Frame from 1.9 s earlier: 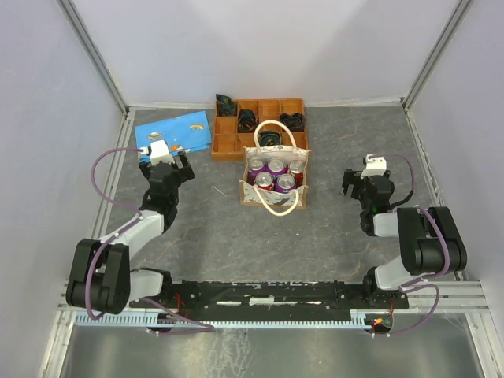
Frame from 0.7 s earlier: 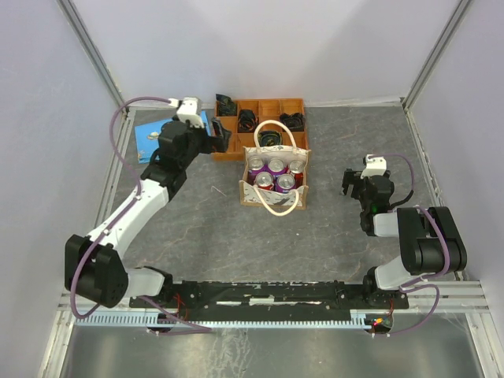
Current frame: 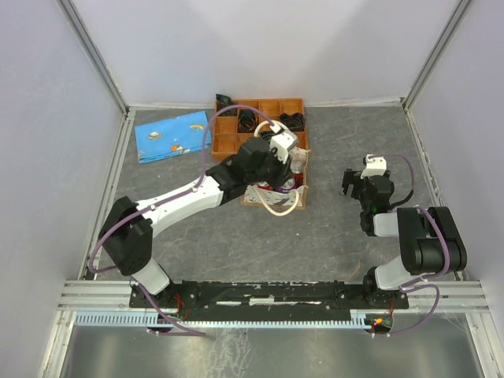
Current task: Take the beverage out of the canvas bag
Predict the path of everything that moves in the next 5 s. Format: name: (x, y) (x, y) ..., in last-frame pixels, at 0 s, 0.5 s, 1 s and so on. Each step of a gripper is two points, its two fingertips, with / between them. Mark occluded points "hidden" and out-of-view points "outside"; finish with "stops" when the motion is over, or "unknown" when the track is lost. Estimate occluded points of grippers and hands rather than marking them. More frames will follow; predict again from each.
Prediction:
purple soda can: (285, 187) (285, 187) hidden hidden hidden hidden hidden hidden (287, 182) (276, 168) (258, 154)
robot's left gripper: (290, 172)/(294, 176) (290, 172)/(304, 181) (279, 169)/(297, 178) (278, 172)/(300, 181) (279, 174)/(301, 183) (279, 179)/(298, 187) (280, 179)/(298, 187) (280, 178)/(298, 187) (281, 166)/(300, 176) (279, 150)/(298, 160) (243, 122)/(267, 127)

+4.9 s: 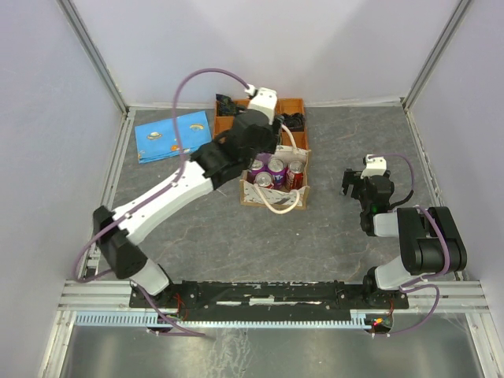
purple soda can: (262, 152) (240, 162) (218, 174) (232, 201) (262, 232) (281, 236) (287, 234) stops
robot's left gripper: (251, 127)/(274, 133) (209, 137)/(231, 138) (204, 158)/(225, 158) (215, 181)/(235, 185) (256, 216)/(272, 230) (281, 218)/(294, 235) (285, 213)/(302, 235) (297, 192)/(315, 218) (281, 143)/(289, 150) (273, 153)/(283, 157) (256, 168)/(276, 173)

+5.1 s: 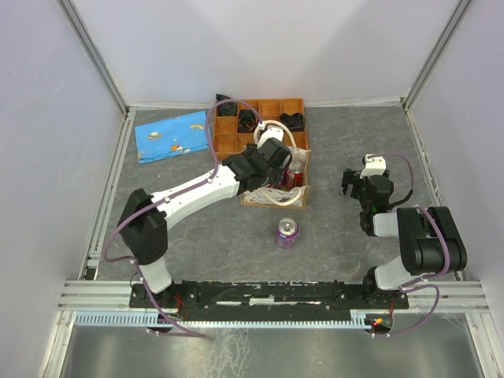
red soda can: (264, 184) hidden hidden hidden hidden hidden (261, 164) (244, 162) (243, 200) (251, 223) (258, 228)
robot's left gripper: (254, 170)/(274, 174) (249, 177)/(273, 181) (250, 180)/(274, 184) (251, 181)/(273, 184) (253, 180)/(272, 183) (253, 175)/(272, 180) (250, 150)/(272, 156) (215, 146)/(240, 150) (220, 205)/(240, 215) (240, 208)/(258, 219) (249, 215)/(265, 227)

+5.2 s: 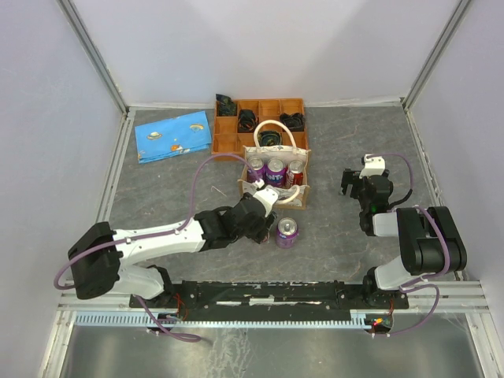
robot's left gripper: (251, 215)/(268, 227) (251, 217)/(268, 228) (246, 210)/(270, 225) (244, 187)/(271, 201) (255, 139)/(281, 152) (268, 129)/(289, 142) (282, 151)/(297, 166) (286, 158)/(300, 173) (291, 163)/(304, 179) stops

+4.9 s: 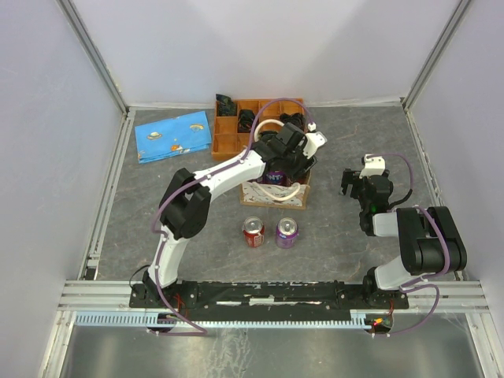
red soda can: (295, 174) (295, 172) hidden hidden hidden hidden hidden (315, 219) (316, 226) (318, 232) (320, 234)
robot's left gripper: (294, 165)/(304, 177) (291, 161)/(303, 175) (285, 136)/(300, 151) (269, 132)/(286, 148) (263, 186)/(278, 205) (271, 222)/(283, 243) (305, 218)/(315, 240) (313, 203)/(322, 222) (316, 211)/(324, 229) (321, 216)/(328, 234) (321, 218)/(330, 240)

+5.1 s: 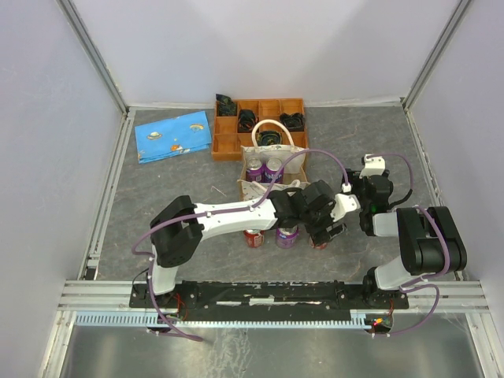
purple soda can: (274, 171) (274, 171) hidden (274, 171) (274, 171) (274, 171) (274, 171) (274, 171) (274, 169) (270, 154) hidden
robot's left gripper: (322, 218)/(331, 241) (320, 209)/(331, 234) (304, 161)/(322, 185) (265, 132)/(284, 148) (269, 148)/(287, 164) (267, 152)/(286, 169) (266, 156)/(284, 173) (270, 161)/(283, 172) (268, 159)/(282, 172) (261, 133)/(278, 147) (226, 139)/(247, 152)

